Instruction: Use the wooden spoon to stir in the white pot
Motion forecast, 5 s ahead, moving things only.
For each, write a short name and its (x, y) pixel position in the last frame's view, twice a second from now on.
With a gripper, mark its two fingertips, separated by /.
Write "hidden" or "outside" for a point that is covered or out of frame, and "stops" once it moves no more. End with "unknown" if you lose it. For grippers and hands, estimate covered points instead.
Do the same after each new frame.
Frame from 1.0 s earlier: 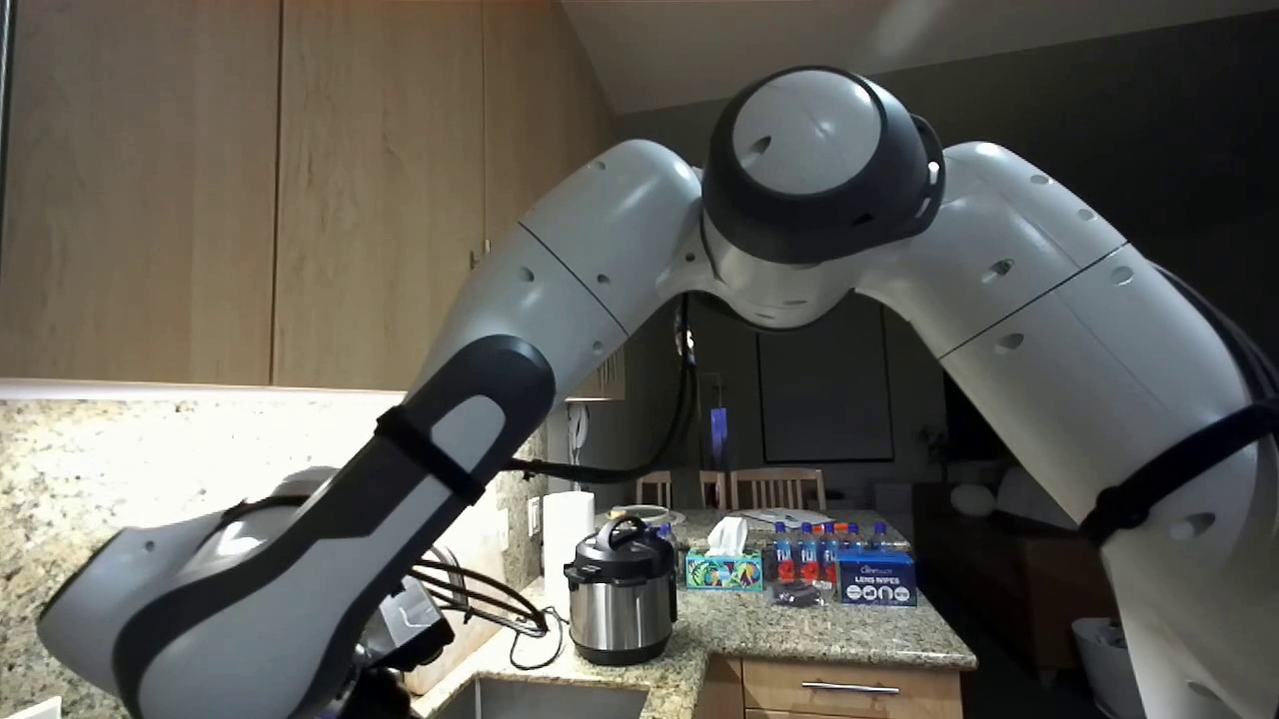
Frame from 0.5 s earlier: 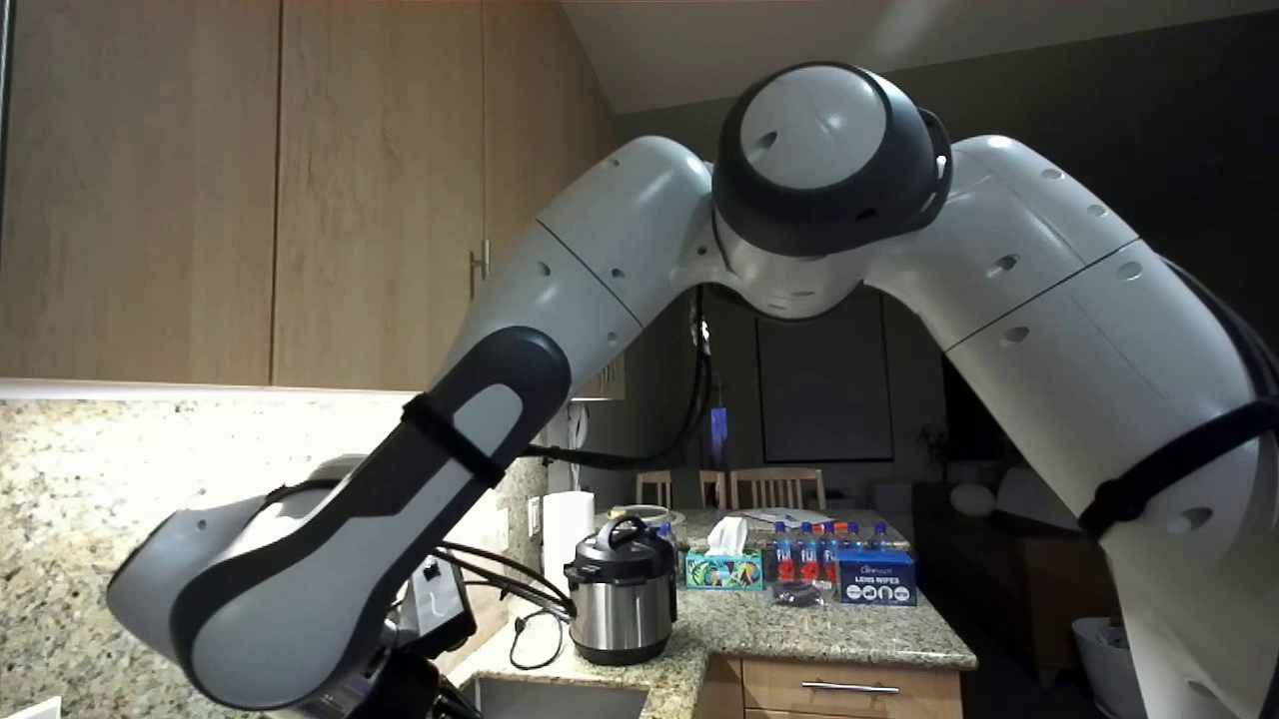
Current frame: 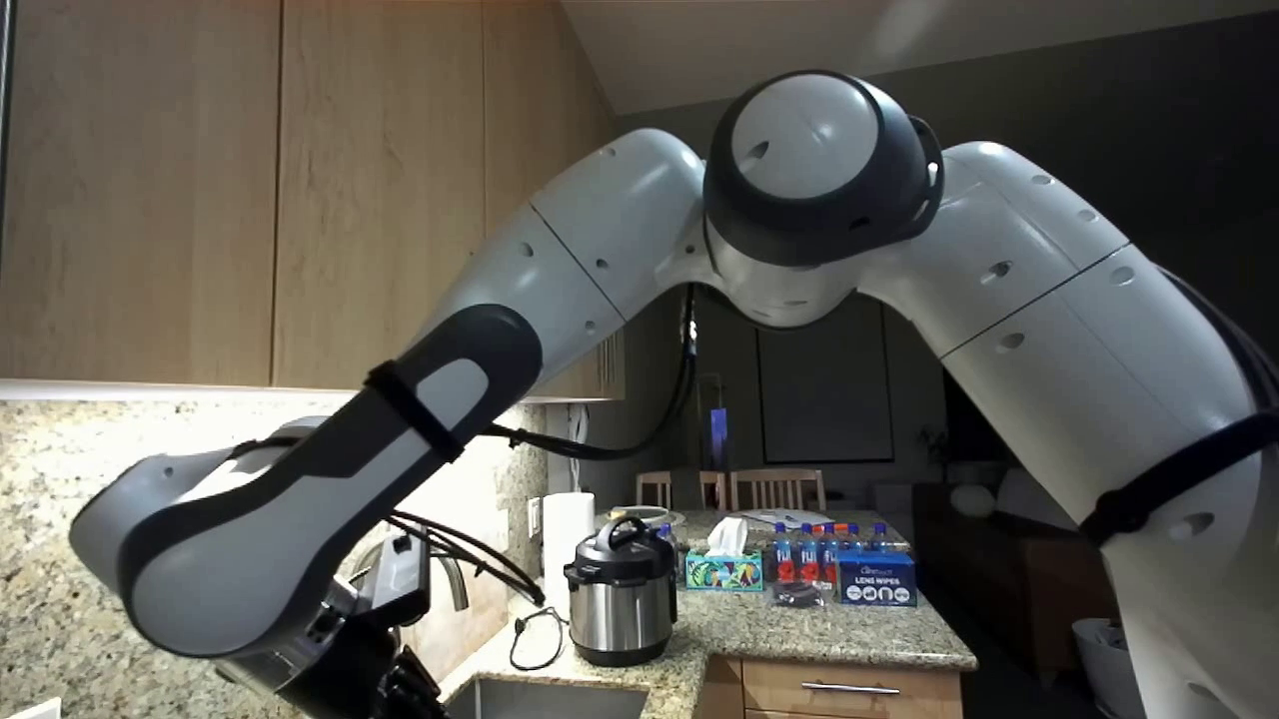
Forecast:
gripper: outside outside outside outside outside outside outside outside (484, 709)/outside outside outside

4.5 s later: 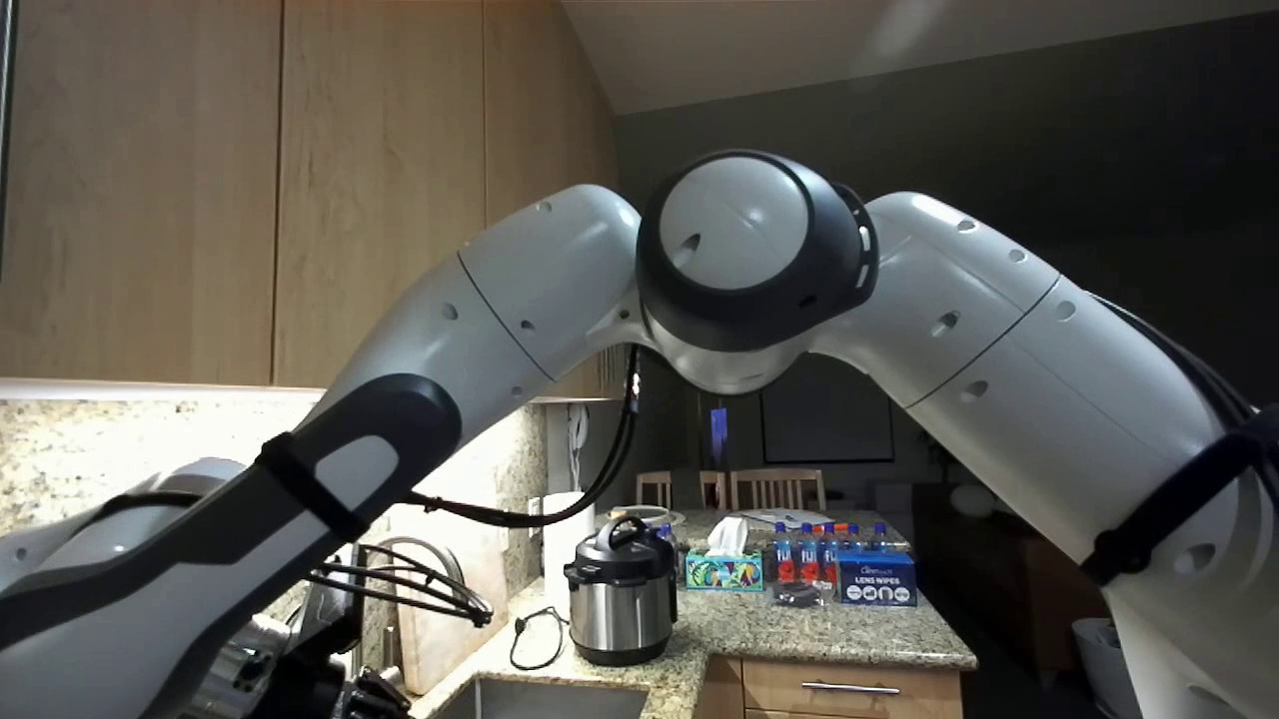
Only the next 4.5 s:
gripper: outside outside outside (511, 716)/outside outside outside outside outside outside outside

